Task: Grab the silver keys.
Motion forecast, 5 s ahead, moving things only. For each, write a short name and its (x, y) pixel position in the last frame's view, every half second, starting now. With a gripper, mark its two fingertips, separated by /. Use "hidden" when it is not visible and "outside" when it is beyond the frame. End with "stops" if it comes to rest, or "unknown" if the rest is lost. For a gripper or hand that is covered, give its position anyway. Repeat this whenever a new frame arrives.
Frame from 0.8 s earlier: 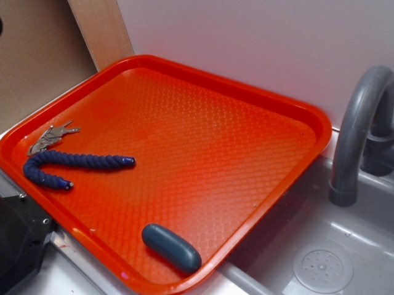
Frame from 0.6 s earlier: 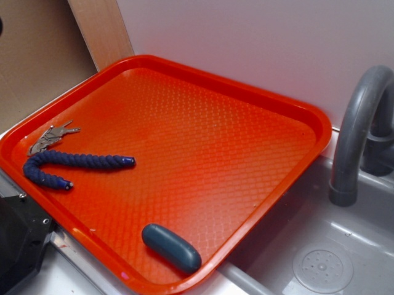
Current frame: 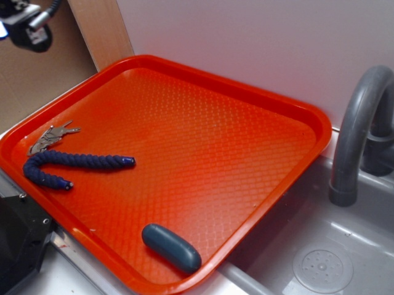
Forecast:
silver keys: (51, 137) (51, 137) (51, 137) (51, 137) (51, 137) (51, 137) (51, 136) (52, 134) (68, 127) (55, 84) (36, 44)
robot's right gripper: (5, 35)/(36, 46) (28, 36)/(65, 41) outside/(28, 53) outside/(18, 84) outside/(35, 118) (32, 137)/(69, 137) (53, 133)/(78, 135) (62, 129)/(73, 131) (67, 124)/(77, 126) (81, 72)/(89, 72) outside

